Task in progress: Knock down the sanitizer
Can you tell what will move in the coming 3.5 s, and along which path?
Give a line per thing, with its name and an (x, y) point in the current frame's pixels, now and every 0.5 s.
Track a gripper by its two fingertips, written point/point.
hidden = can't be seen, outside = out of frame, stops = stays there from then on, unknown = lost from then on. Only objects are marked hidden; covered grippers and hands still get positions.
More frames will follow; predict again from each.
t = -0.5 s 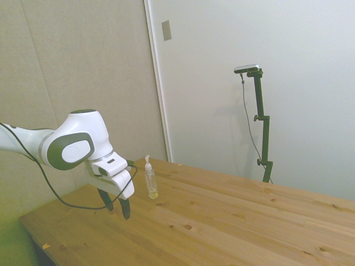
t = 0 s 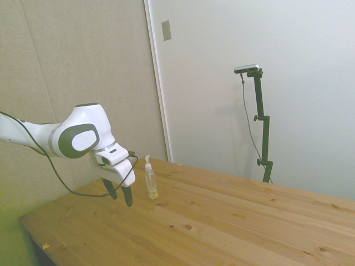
clear sanitizer pump bottle: (151, 180) (151, 180) (151, 180) (151, 180) (154, 178) (160, 179) (161, 182) (161, 182)
robot gripper: (115, 199)/(129, 207) (124, 194)/(135, 199) (132, 189)/(141, 192) (141, 186)/(145, 187) (150, 181)/(152, 182) (159, 176)/(161, 177) (156, 175)/(157, 175) (148, 176)/(149, 176)

